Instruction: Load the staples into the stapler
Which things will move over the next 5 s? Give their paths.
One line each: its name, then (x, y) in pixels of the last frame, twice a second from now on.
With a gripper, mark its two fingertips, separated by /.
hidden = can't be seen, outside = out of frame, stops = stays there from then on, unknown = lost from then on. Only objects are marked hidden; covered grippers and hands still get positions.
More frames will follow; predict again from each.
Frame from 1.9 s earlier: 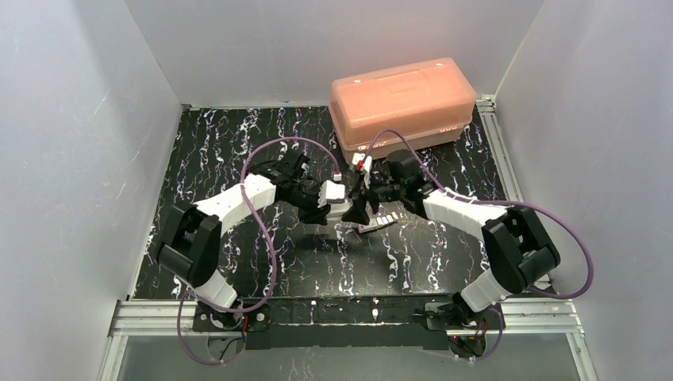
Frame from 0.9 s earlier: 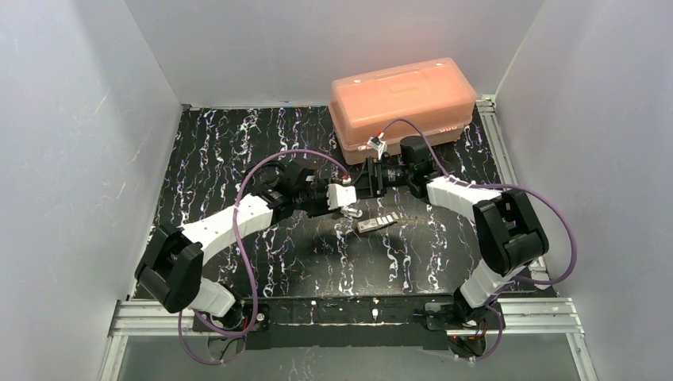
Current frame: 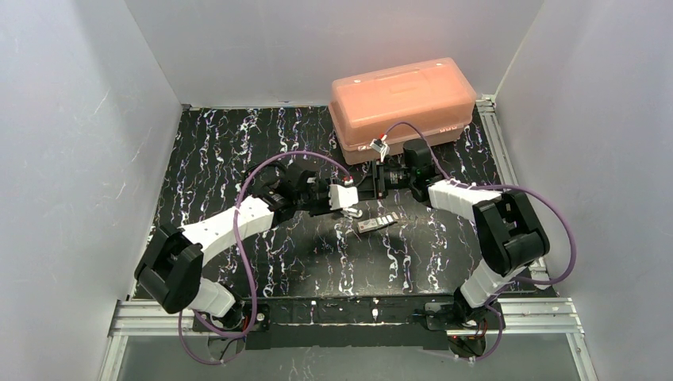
white stapler: hidden (320, 224) (306, 234) (301, 236) stops
robot's left gripper: (334, 197)/(335, 204) (321, 215)/(321, 223) (293, 237)/(293, 244) (293, 239)/(292, 245) (294, 233)/(293, 244) (299, 211)/(300, 233) (324, 181)/(328, 197) (338, 191)/(339, 205) (336, 198)/(337, 206) (342, 202)/(342, 206) (348, 203)/(349, 207)
robot's right gripper: (347, 198)/(350, 198) (353, 211)/(359, 200) (373, 202)/(387, 184) (380, 202)/(397, 183) (381, 205)/(397, 185) (378, 211)/(391, 191) (362, 215)/(372, 201) (357, 220)/(363, 210) (355, 214)/(359, 208) stops

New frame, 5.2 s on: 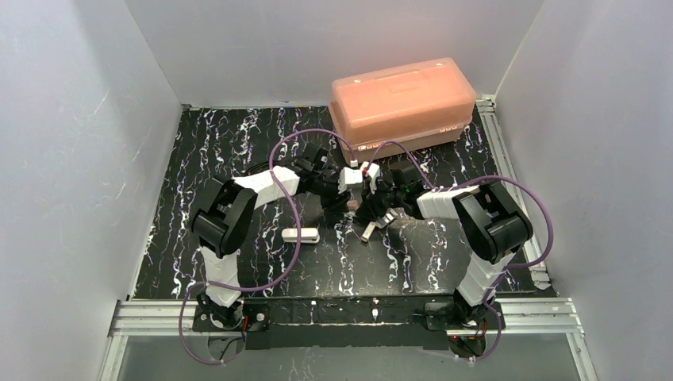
robot's left gripper: (348, 202)/(349, 211) (348, 196)/(347, 214) (349, 203)/(346, 218) (349, 210)/(348, 214) (345, 208)/(345, 213) (355, 197)/(355, 203) (357, 194)/(357, 199) (357, 193)/(358, 198) (358, 195)/(359, 200) stops
robot's right gripper: (356, 214)/(359, 208) (358, 214)/(361, 208) (360, 217)/(365, 208) (365, 216)/(374, 205) (363, 198)/(376, 193) (359, 191)/(368, 192) (360, 195)/(368, 195) (359, 194)/(364, 196) (362, 196)/(365, 197) (357, 198)/(364, 200) (357, 200)/(362, 202)

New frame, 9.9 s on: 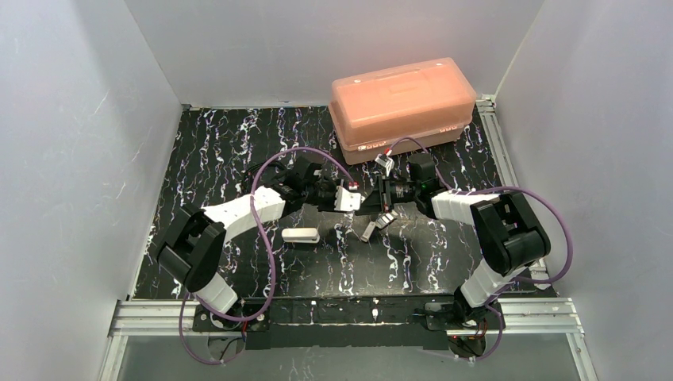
small pink stapler: hidden hidden hidden hidden hidden (347, 202) (342, 205) (341, 206) hidden hidden (332, 197)
robot's left gripper: (350, 198)/(349, 205) (346, 206)/(345, 213) (349, 203)/(349, 210) (348, 205)/(348, 212) (347, 204)/(347, 210) (347, 192)/(348, 210) (346, 198)/(345, 212) (345, 202)/(345, 208) (345, 200)/(345, 206) (345, 200)/(344, 207) (328, 199)/(328, 204)
robot's right gripper: (355, 212)/(356, 212) (357, 208)/(364, 206) (348, 208)/(354, 208) (348, 205)/(351, 206) (348, 205)/(352, 205) (348, 207)/(351, 207) (349, 207)/(351, 207) (348, 206)/(352, 207) (344, 210)/(347, 210) (344, 210)/(348, 211) (359, 201)/(367, 197)

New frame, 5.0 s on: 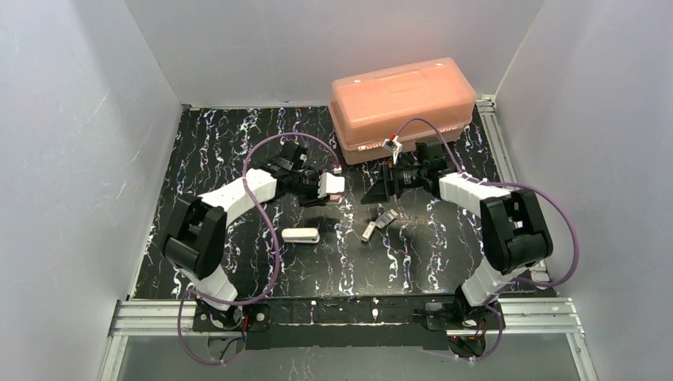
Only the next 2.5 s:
robot's left gripper: (327, 199)/(327, 204) (324, 204)/(323, 209) (323, 198)/(323, 212) (301, 166)/(313, 191) (257, 145)/(284, 159) (231, 139)/(264, 147)
robot's right gripper: (360, 200)/(368, 195) (373, 202)/(384, 188) (382, 210)/(396, 195) (393, 210)/(411, 194) (415, 169)/(444, 155) (419, 163)/(449, 150)

